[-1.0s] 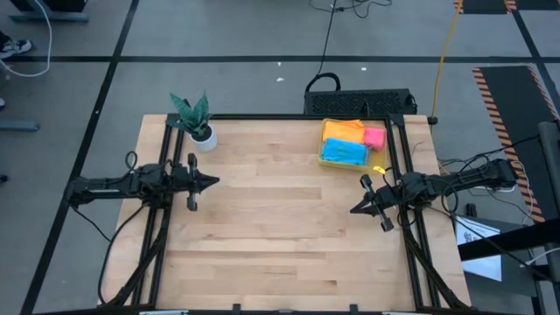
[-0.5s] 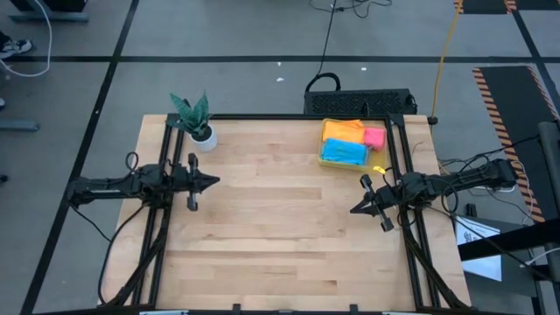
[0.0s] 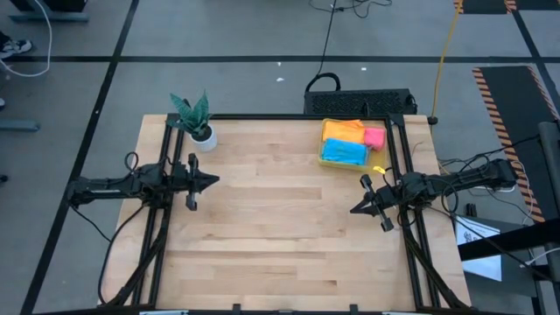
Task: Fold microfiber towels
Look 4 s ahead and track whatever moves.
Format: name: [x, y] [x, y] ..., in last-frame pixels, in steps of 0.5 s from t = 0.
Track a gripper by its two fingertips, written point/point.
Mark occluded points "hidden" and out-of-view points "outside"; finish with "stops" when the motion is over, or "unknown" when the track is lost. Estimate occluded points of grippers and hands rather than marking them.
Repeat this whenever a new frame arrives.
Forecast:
robot's right gripper: [350, 213]/[350, 213] [355, 200]/[355, 200] [351, 192]/[351, 192] stops

